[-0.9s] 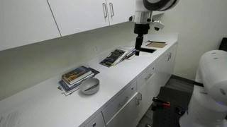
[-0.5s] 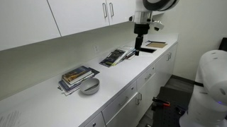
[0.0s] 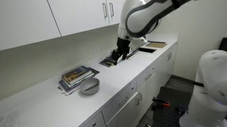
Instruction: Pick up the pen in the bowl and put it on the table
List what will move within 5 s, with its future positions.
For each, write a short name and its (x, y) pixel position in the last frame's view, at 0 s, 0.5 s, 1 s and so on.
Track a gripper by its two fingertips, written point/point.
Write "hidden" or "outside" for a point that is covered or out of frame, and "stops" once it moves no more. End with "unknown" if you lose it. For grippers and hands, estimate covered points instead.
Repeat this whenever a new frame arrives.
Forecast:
black pen: (92, 87) (92, 87) (92, 87) (92, 87) (92, 87) (92, 87) (92, 87) (92, 87) (87, 83) (95, 76) (103, 77)
gripper: (123, 59)/(115, 64) (108, 67)/(98, 70) (103, 73)/(92, 74) (100, 80)/(90, 79) (94, 85)/(87, 82) (92, 87)/(88, 84) (92, 88)/(88, 85) (91, 90)/(90, 89) (86, 85)/(85, 84) (94, 77)/(93, 76) (110, 75)/(109, 75)

